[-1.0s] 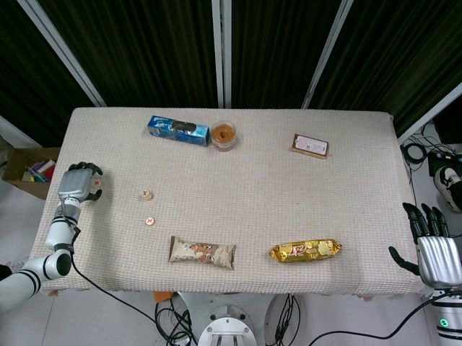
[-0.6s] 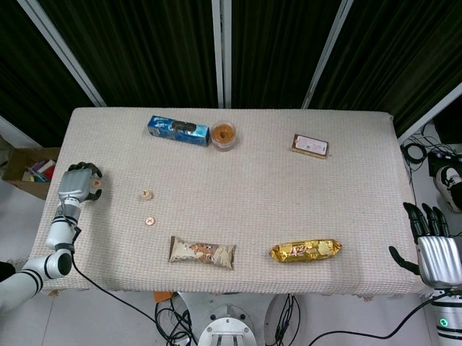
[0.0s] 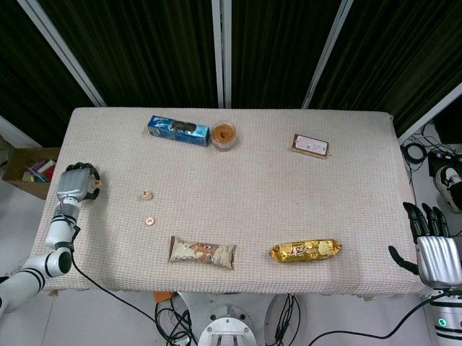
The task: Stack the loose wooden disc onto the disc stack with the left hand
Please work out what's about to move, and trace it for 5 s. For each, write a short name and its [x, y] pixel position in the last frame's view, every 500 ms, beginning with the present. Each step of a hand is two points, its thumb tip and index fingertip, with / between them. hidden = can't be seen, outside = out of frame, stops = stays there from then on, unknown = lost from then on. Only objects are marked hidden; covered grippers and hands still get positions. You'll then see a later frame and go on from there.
wooden disc with red mark: [96, 184] [102, 180] [132, 186] [147, 191] stops
left robot hand: [98, 190]/[98, 179] [104, 185]/[104, 175] [132, 191]/[135, 182] [146, 196]/[149, 187] [146, 197]/[149, 188] [145, 197]/[148, 189] [145, 198]/[148, 189] [144, 199]/[148, 188] [144, 205]/[150, 191] [147, 230]/[154, 215] [147, 225]/[153, 214]

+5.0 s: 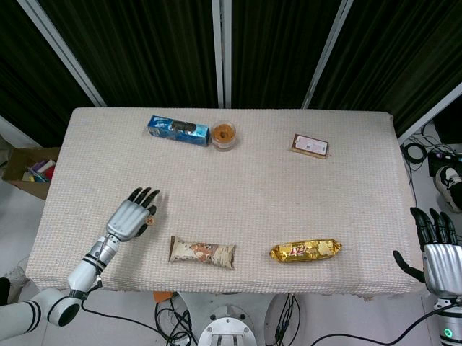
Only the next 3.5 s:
wooden disc with red mark: [150, 221] [150, 221] [148, 213] [143, 197] [142, 191] stops
left robot hand: [147, 225]/[153, 214] [147, 225]/[153, 216] [146, 218]/[150, 208] [142, 202]/[145, 192] [141, 196]/[143, 186] [143, 197]/[146, 187] [141, 196]/[144, 185] [133, 194]/[138, 177]

